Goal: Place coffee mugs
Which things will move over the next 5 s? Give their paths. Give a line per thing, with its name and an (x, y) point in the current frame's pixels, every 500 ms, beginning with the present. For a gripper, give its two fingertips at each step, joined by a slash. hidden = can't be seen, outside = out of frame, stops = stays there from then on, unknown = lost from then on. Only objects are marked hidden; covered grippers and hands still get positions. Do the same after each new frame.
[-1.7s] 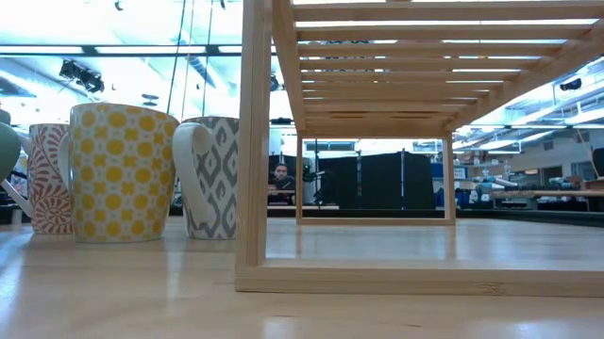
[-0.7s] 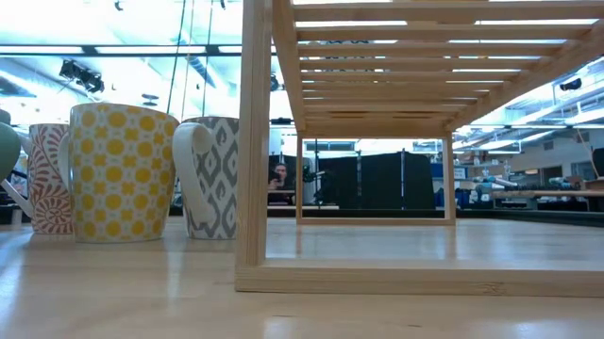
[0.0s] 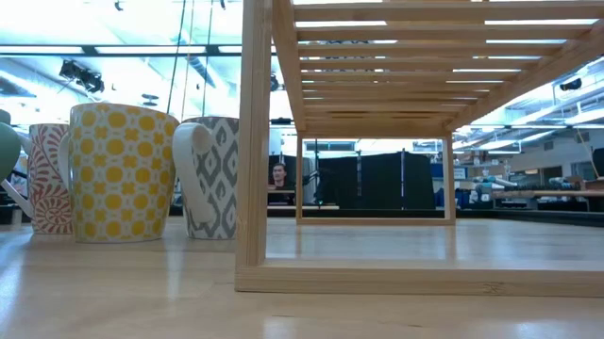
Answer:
plain yellow mug: (436, 21) (427, 31) (419, 39) (414, 43) stops
robot's right gripper: outside outside outside/(467, 3) (458, 8)/(460, 13) (461, 6)/(464, 18) outside outside outside outside outside/(424, 11) outside/(423, 11)

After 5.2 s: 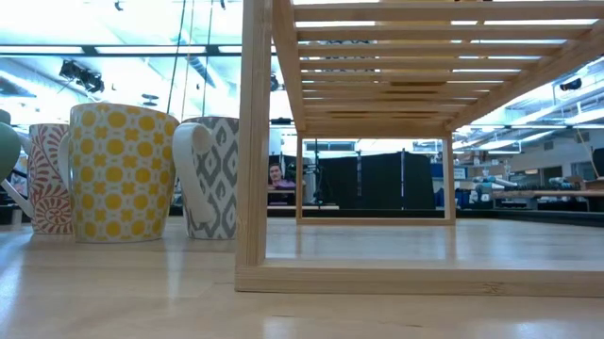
plain yellow mug: (413, 43) (416, 41) (427, 33) (431, 39) (435, 40) (439, 43) stops
robot's right gripper: (422, 3)/(427, 19) (425, 16)/(431, 28) (429, 22)/(429, 22) (435, 24)/(435, 25) (442, 15)/(443, 16) (454, 22)/(454, 22) (452, 24)/(453, 24) (454, 26)/(455, 27) (453, 25)/(456, 27) (447, 21)/(455, 27) (446, 20)/(455, 26)

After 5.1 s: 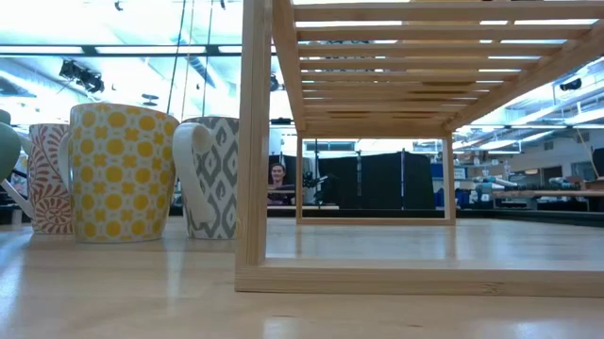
red and white patterned mug: (60, 178) (60, 178) (60, 178) (60, 178) (60, 178) (60, 178) (60, 178) (60, 178) (60, 177) (57, 176) (64, 158)
robot's left gripper: outside outside outside (7, 0)/outside (38, 66)/(10, 56) (16, 88)/(11, 81) (18, 134)/(14, 132) (21, 142)/(17, 140) (13, 159)/(11, 160) (13, 159)/(12, 159) (16, 137)/(15, 136)
robot's right gripper: (446, 18)/(455, 24) outside outside outside outside outside stops

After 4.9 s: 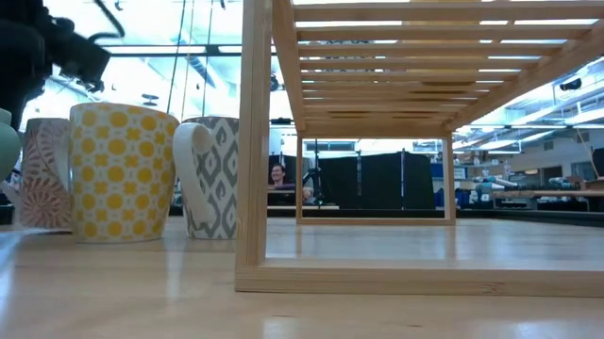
red and white patterned mug: (56, 174) (99, 91) (146, 16) hidden hidden (330, 14) (333, 16) (338, 20) (343, 23) (345, 25) (346, 27)
robot's left gripper: (9, 150)/(8, 149) (43, 71)/(43, 66) outside outside outside outside (284, 16)/(290, 7) (288, 23)/(293, 15) (297, 30)/(302, 23) stops

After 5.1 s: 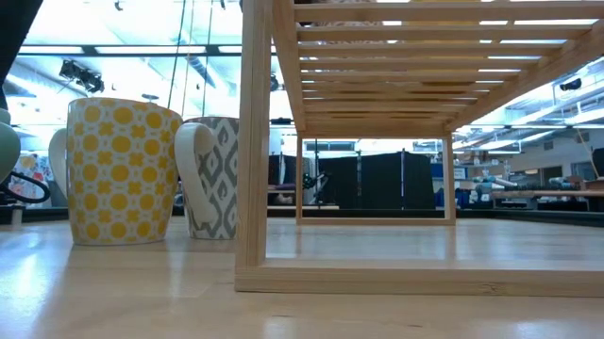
red and white patterned mug: (346, 27) (363, 32) (366, 36) (366, 38) (364, 39) (359, 41) stops
robot's left gripper: (299, 34)/(305, 27) (306, 33)/(316, 20) (307, 33)/(315, 20) (308, 32)/(314, 23) (307, 29)/(313, 21) (299, 34)/(306, 28) (297, 35)/(308, 24) (292, 29)/(305, 13) outside outside (86, 64)/(61, 53)

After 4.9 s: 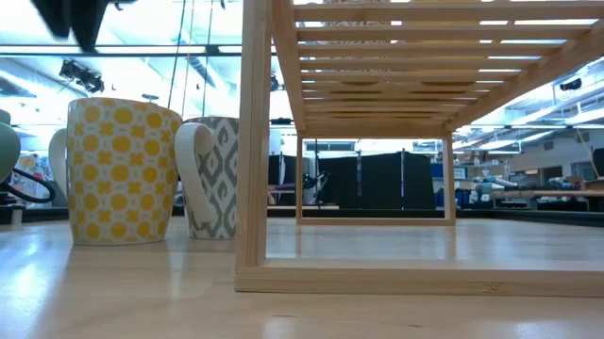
yellow and white patterned mug: (120, 171) (120, 171) (120, 171) (119, 171) (117, 171) (110, 163) (140, 70) (201, 0) hidden hidden hidden
robot's left gripper: (88, 52)/(64, 41) (89, 131)/(60, 126) (84, 159)/(54, 155) (85, 159)/(57, 154) (77, 158)/(63, 156) (65, 149)/(54, 147) (83, 46)/(74, 38) outside outside outside outside

